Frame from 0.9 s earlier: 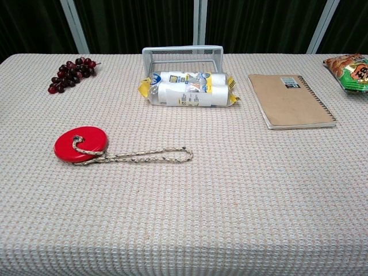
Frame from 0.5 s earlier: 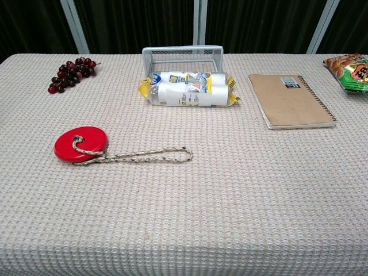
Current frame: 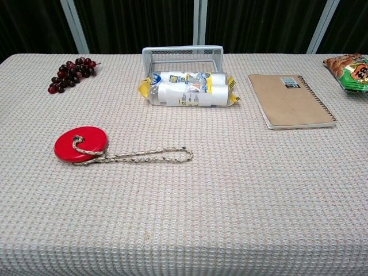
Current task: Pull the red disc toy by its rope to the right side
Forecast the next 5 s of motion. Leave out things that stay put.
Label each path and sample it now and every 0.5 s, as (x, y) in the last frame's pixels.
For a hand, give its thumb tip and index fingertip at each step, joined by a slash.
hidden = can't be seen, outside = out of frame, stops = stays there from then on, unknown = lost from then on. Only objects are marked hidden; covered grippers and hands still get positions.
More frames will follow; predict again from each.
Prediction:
five-fingered robot hand: outside (267, 144)/(229, 93) (218, 160)/(187, 128) (200, 171)/(174, 151) (200, 171)/(180, 158) (205, 167)/(185, 157) (202, 165)/(183, 160) (201, 162)/(188, 165) (202, 158)/(216, 179) (207, 144)/(223, 166) (231, 101)/(237, 125)

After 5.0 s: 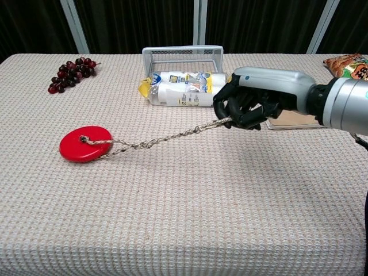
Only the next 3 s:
red disc toy with rope: (87, 144) (155, 146) (267, 152) (362, 154) hidden hidden (352, 137)
five-fingered robot hand: (231, 101)/(237, 125) (332, 67)/(335, 93) outside outside outside outside outside

